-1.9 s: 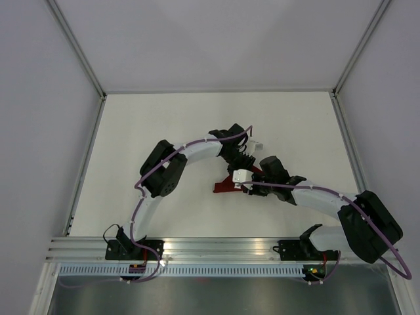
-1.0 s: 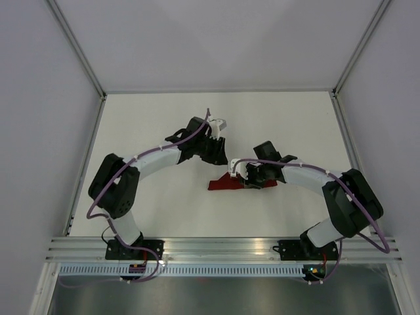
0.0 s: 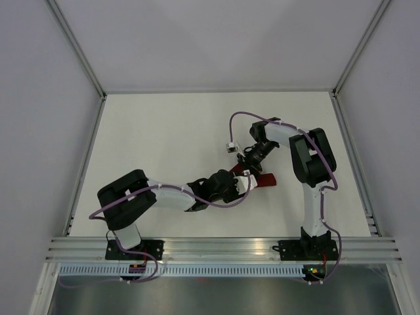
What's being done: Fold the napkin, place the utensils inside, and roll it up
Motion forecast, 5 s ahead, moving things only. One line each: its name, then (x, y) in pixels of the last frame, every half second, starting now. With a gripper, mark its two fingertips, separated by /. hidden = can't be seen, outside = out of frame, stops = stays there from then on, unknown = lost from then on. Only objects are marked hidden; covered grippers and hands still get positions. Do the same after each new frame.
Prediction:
robot's left gripper: (235, 180)/(240, 191) (240, 183)/(241, 188) (241, 186)/(241, 186) (241, 185)/(241, 185) (241, 183)/(241, 184) (240, 190)/(240, 190) (238, 190)/(240, 192) (236, 177)/(240, 181) (219, 157)/(225, 162) (230, 173)/(236, 181) (238, 181)/(241, 190)
robot's right gripper: (244, 185)/(243, 183) (243, 186)/(243, 184) (245, 187)/(246, 178) (265, 165)/(271, 153) (260, 183)/(265, 164) (248, 194)/(250, 177) (246, 192)/(247, 186) (246, 192)/(246, 187) (247, 190)/(246, 185) stops

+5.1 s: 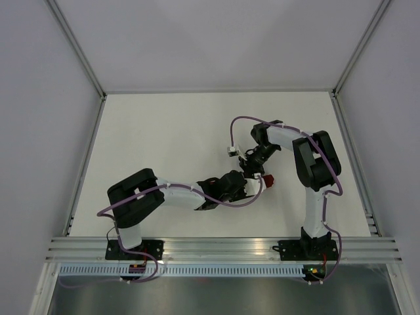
robot's left gripper: (239, 181)/(242, 190) (241, 183)/(242, 188) (244, 184)/(245, 187) (245, 182)/(246, 186) (245, 181)/(245, 184) (244, 185)/(245, 187) (244, 186)/(245, 188) (237, 176)/(241, 180) (219, 155)/(227, 161) (225, 170)/(233, 179) (235, 175)/(240, 187)
robot's right gripper: (247, 187)/(246, 184) (247, 189)/(246, 184) (249, 182)/(250, 170) (262, 161)/(267, 149) (268, 180)/(275, 163) (252, 191)/(255, 170) (252, 187)/(252, 181) (251, 187)/(251, 181) (249, 185)/(249, 180) stops

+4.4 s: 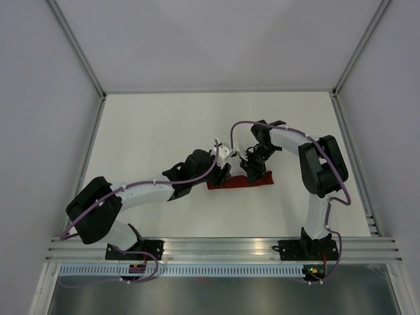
dark red napkin: (241, 182) (241, 182) (241, 182) (241, 181) (241, 180) (240, 176) (248, 174) (256, 172) (261, 170) stops
robot's left gripper: (222, 167)/(230, 175) (235, 175)/(240, 188) (241, 174)/(244, 187) (243, 177)/(244, 185) (243, 177)/(244, 185) (242, 174)/(245, 180) (248, 169)/(255, 172) (256, 169)/(264, 170) (258, 168)/(266, 168) (258, 168)/(268, 168) (253, 169)/(264, 169)
robot's right gripper: (249, 183)/(248, 179) (248, 182)/(248, 179) (248, 182)/(248, 179) (249, 183)/(248, 178) (250, 163)/(252, 154) (277, 148)/(285, 142) (282, 153)/(293, 149) (272, 159)/(284, 157) (264, 155)/(275, 154) (261, 155)/(266, 155) (261, 155)/(266, 155)

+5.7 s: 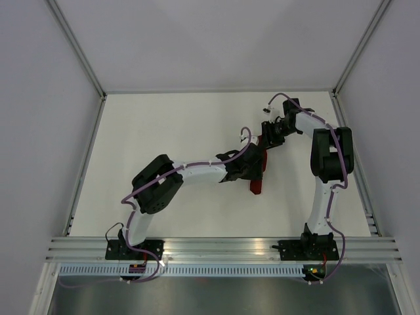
robot's left gripper: (250, 174)/(262, 175) (247, 165)/(258, 166) (239, 165)/(250, 166) (236, 162)/(248, 162) (237, 163)/(248, 163) (241, 163)/(251, 163) (244, 161)/(254, 160) (241, 156)/(252, 155) (241, 156)/(252, 155) (243, 162)/(253, 162) (251, 172)/(261, 174)
robot's right gripper: (259, 149)/(264, 149) (256, 143)/(261, 142) (254, 141)/(263, 139) (258, 137)/(269, 134) (262, 137)/(271, 135) (265, 142)/(273, 141) (270, 144)/(276, 143) (270, 151)/(274, 151) (270, 145)/(277, 144) (267, 138)/(273, 137) (260, 148)/(265, 147)

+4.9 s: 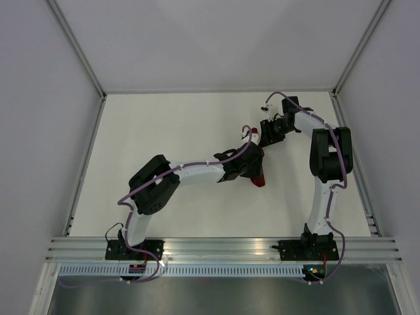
dark red napkin: (257, 157) (254, 157) (253, 157) (253, 157) (251, 157) (247, 165) (248, 181) (242, 182) (240, 181) (237, 180) (235, 179)
robot's left gripper: (250, 170)/(261, 172) (252, 172)/(262, 175) (254, 169)/(265, 173) (253, 170)/(264, 174) (251, 166)/(260, 169) (247, 171)/(252, 174) (238, 190)/(240, 194) (228, 187)/(231, 190) (228, 184)/(231, 187) (230, 168)/(233, 171) (227, 163)/(230, 167)
robot's right gripper: (260, 147)/(266, 145) (260, 152)/(265, 151) (261, 156)/(265, 155) (262, 153)/(267, 152) (270, 150)/(274, 149) (274, 147)/(278, 147) (276, 152)/(280, 149) (270, 174)/(273, 162) (263, 177)/(264, 165) (253, 177)/(254, 166) (245, 168)/(247, 159)

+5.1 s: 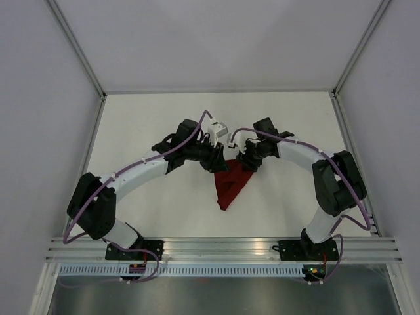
dark red napkin: (234, 179) (235, 179) (235, 178) (234, 178) (234, 178) (234, 178) (233, 177) (233, 177) (237, 185) (239, 190) (240, 193)
robot's left gripper: (225, 165)/(229, 169) (221, 176)/(225, 179) (224, 181)/(229, 185) (222, 171)/(227, 171) (219, 166)/(225, 166) (215, 158)/(220, 158) (209, 158)/(215, 159) (203, 163)/(209, 165) (224, 183)/(231, 191) (236, 182)/(242, 192) (237, 190)/(242, 201)
robot's right gripper: (243, 169)/(245, 159) (238, 168)/(241, 159) (234, 158)/(237, 150) (252, 183)/(252, 163) (251, 190)/(244, 170) (247, 184)/(241, 170) (244, 178)/(241, 171) (242, 179)/(241, 174) (243, 189)/(242, 185) (245, 195)/(245, 192) (246, 196)/(246, 193)

